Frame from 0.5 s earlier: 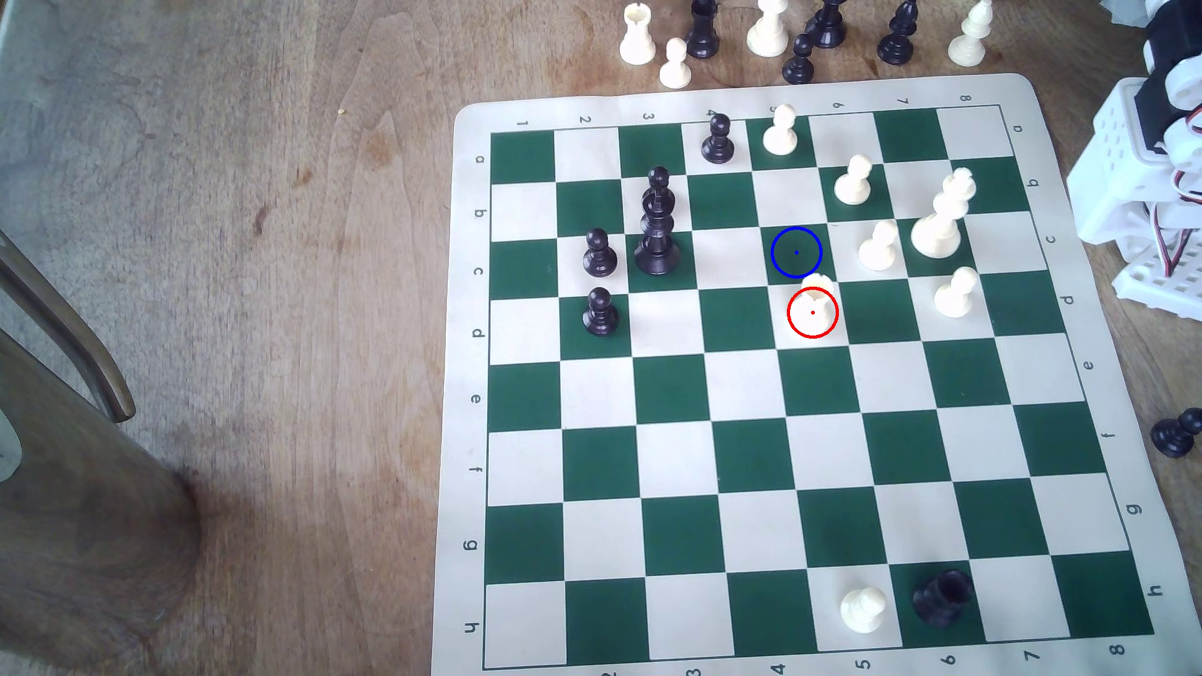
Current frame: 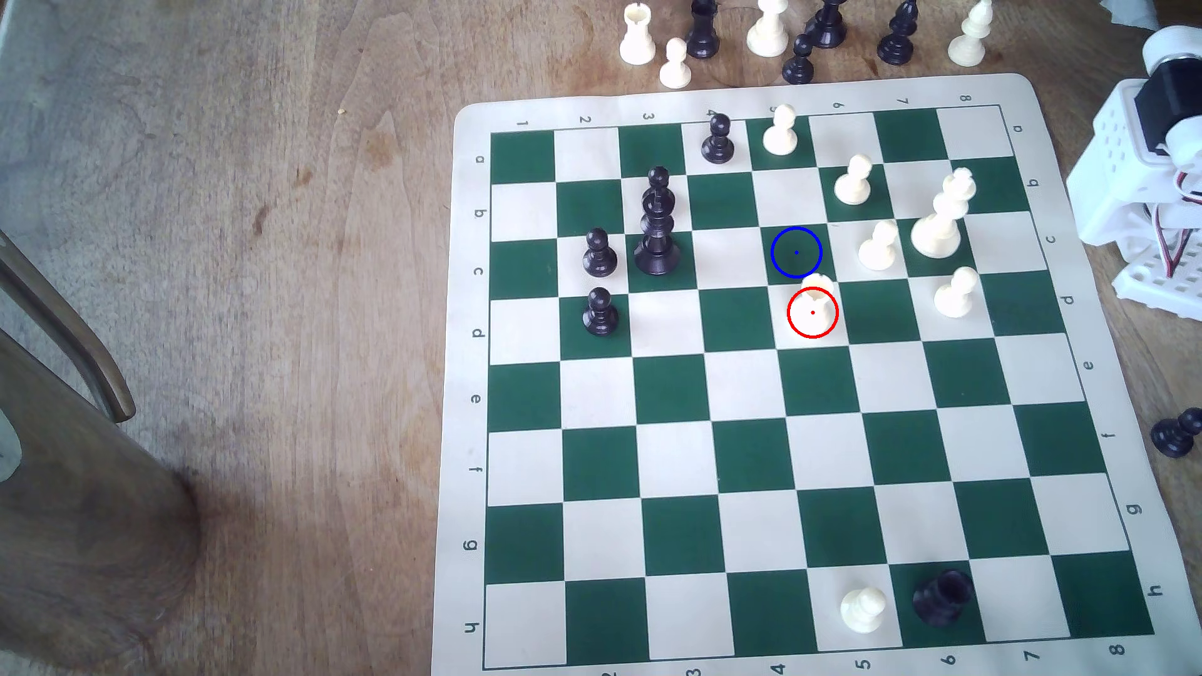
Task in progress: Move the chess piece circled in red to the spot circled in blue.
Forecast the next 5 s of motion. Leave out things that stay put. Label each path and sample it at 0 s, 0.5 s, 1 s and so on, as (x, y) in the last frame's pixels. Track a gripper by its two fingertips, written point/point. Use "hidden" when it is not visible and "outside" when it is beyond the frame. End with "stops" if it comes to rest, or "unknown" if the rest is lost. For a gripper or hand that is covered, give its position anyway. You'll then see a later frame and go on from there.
white chess piece: (813, 304) (813, 304) (813, 304) (813, 304) (813, 304) (813, 304) hidden hidden (811, 306) (810, 299) (814, 238)
gripper: outside outside outside (944, 234)/(943, 232) (860, 340)/(852, 307) (813, 306)/(807, 264) (810, 308)/(805, 267) (808, 315)/(804, 280) (818, 336)/(815, 319) (822, 333)/(820, 320) (840, 266)/(838, 253)

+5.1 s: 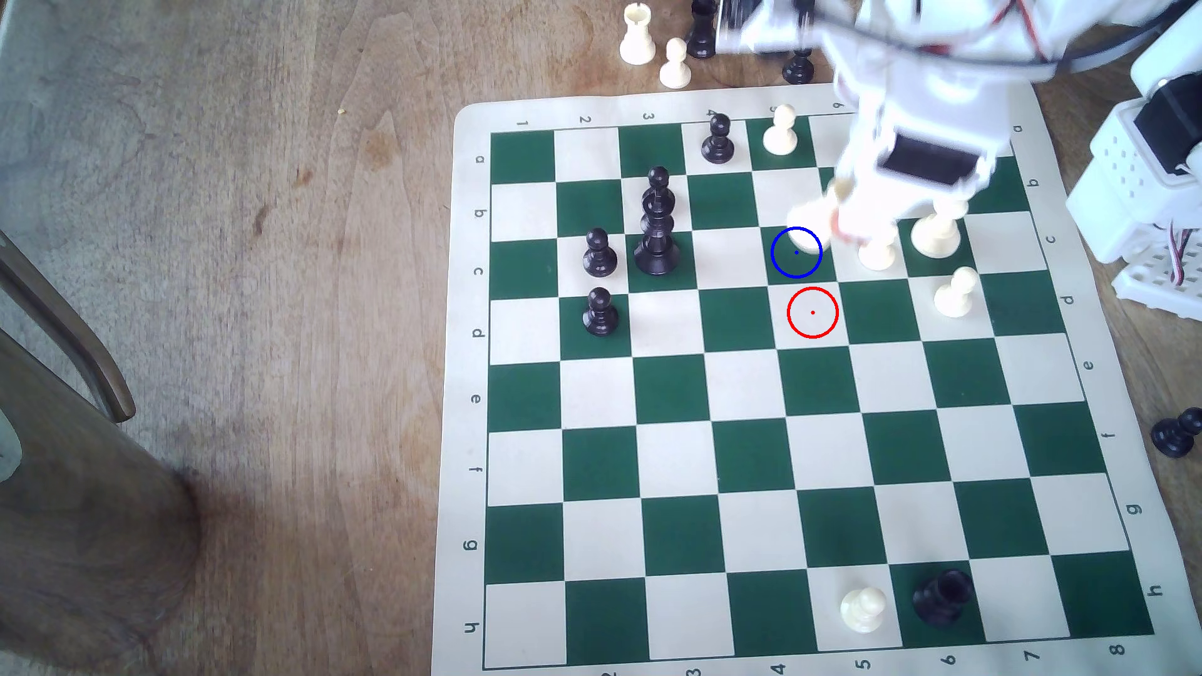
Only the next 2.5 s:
gripper: (843, 248)/(841, 234) (840, 180)/(839, 167) (831, 236)/(830, 224) (821, 254)/(819, 243) (817, 266)/(816, 254) (825, 268)/(824, 256)

